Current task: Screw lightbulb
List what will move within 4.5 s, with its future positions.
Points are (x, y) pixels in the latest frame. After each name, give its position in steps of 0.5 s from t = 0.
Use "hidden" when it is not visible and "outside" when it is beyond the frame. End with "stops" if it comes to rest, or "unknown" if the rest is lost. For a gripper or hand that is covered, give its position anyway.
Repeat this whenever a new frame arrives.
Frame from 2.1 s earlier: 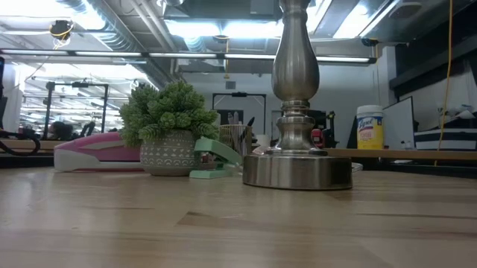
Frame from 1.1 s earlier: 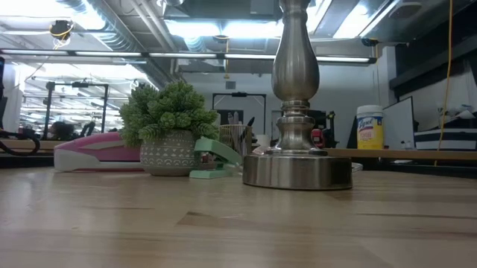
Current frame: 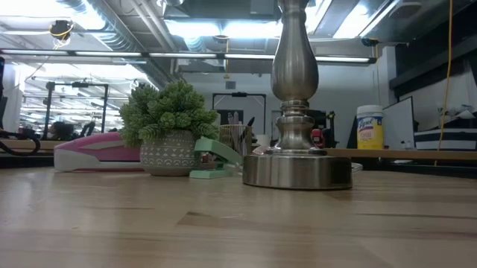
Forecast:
brushed metal table lamp: (296, 106) (296, 106) (295, 105) (297, 106) (297, 106) (297, 106) (300, 106) (303, 106) stops

